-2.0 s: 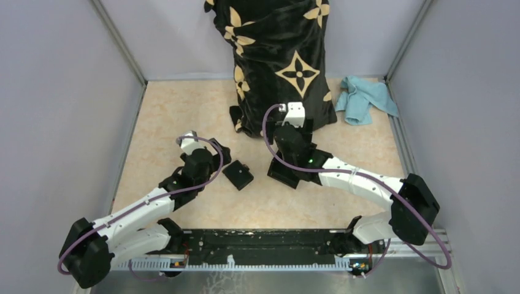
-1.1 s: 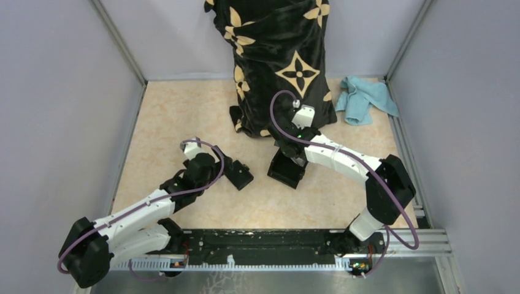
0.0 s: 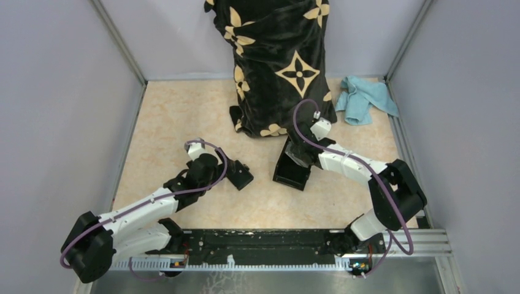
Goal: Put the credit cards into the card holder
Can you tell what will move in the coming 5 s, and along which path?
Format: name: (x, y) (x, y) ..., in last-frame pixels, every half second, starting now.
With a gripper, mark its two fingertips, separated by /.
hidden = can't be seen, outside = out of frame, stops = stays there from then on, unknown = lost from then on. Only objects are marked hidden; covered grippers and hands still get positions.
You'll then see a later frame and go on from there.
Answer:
black open box: (295, 166) (295, 166) (295, 166) (295, 165) (294, 164) (291, 163) (287, 161) (283, 161) stops
silver credit card: (297, 157) (297, 156) (297, 156) (297, 156) (297, 155) (293, 155) (289, 155) (286, 157) (287, 161) (275, 176) (271, 177)
robot's left gripper: (214, 170)/(232, 162) (215, 170)/(233, 162) (216, 171)/(234, 163) (216, 171)/(234, 163) (217, 171)/(235, 163) (217, 170)/(235, 163) (218, 170)/(236, 163) (226, 166)/(244, 162) (247, 160)/(259, 166) (264, 162)/(271, 172) (269, 172)/(269, 174)
robot's right gripper: (294, 148)/(307, 154) (295, 145)/(304, 150) (293, 146)/(307, 153) (295, 148)/(303, 152) (294, 147)/(301, 150) (294, 147)/(299, 149) (299, 146)/(299, 146) (305, 151)/(305, 151) (292, 158)/(293, 158) (278, 172)/(278, 172) (276, 170)/(276, 170)

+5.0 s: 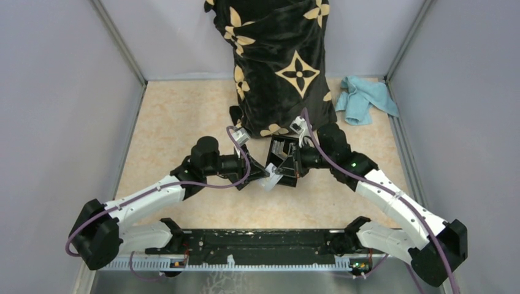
black open box: (283, 161) (283, 161) (283, 161) (283, 161) (283, 161) (283, 161) (283, 161) (288, 161) (292, 161) stops
silver credit card: (271, 177) (267, 171) (267, 166) (268, 162) (268, 161) (258, 154) (250, 161) hidden hidden (260, 167) (252, 167)
robot's left gripper: (268, 172)/(269, 174) (267, 168)/(267, 168) (264, 158)/(264, 158) (265, 158)/(265, 158) (265, 158)/(265, 158) (235, 161)/(240, 156) (226, 180)/(226, 179) (224, 184)/(225, 184) (226, 183)/(227, 183) (226, 180)/(227, 179) (226, 179)/(226, 179)
robot's right gripper: (276, 170)/(276, 170) (275, 170)/(284, 165) (275, 168)/(284, 164) (270, 161)/(276, 158) (268, 161)/(268, 161) (259, 155)/(259, 155) (250, 165)/(250, 165) (262, 161)/(262, 161) (271, 160)/(271, 159) (259, 164)/(259, 163) (253, 168)/(253, 168)

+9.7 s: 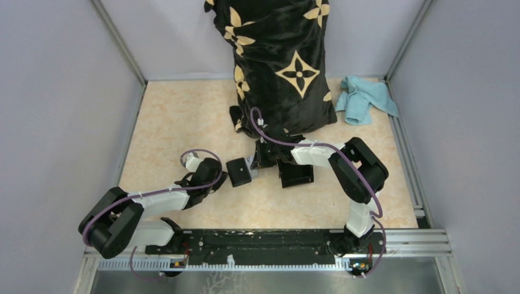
silver credit card: (253, 166) (252, 166) (252, 166) (252, 166) (251, 166) (249, 167) (247, 169) (244, 170) (241, 171) (246, 172) (250, 172)
robot's right gripper: (252, 167)/(252, 167) (251, 168)/(251, 168) (251, 167)/(251, 167) (250, 167)/(250, 167) (249, 167)/(249, 167) (248, 168)/(248, 168) (245, 169)/(245, 169) (241, 171)/(241, 171) (239, 173)/(240, 173) (246, 173)/(246, 173) (248, 175)/(248, 175)

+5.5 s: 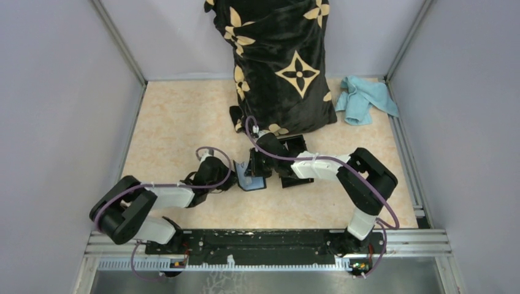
black card holder with blue lining: (249, 175) (256, 176) (255, 179) (244, 183) stops
robot's left gripper: (242, 178)/(242, 178) (252, 176)/(252, 176) (244, 182)/(244, 181) (220, 191)/(221, 190) (227, 178)/(227, 178) (231, 185)/(231, 185) stops

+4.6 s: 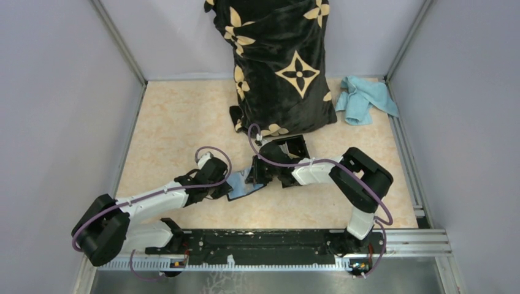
robot's right gripper: (246, 181)/(247, 181) (246, 180)/(246, 180) (245, 179)/(245, 179) (245, 180)/(245, 180) (245, 181)/(245, 181) (243, 183)/(243, 183) (243, 184)/(243, 184) (236, 185)/(242, 184) (235, 185)/(245, 183) (239, 184)/(250, 182) (239, 184)/(250, 182)

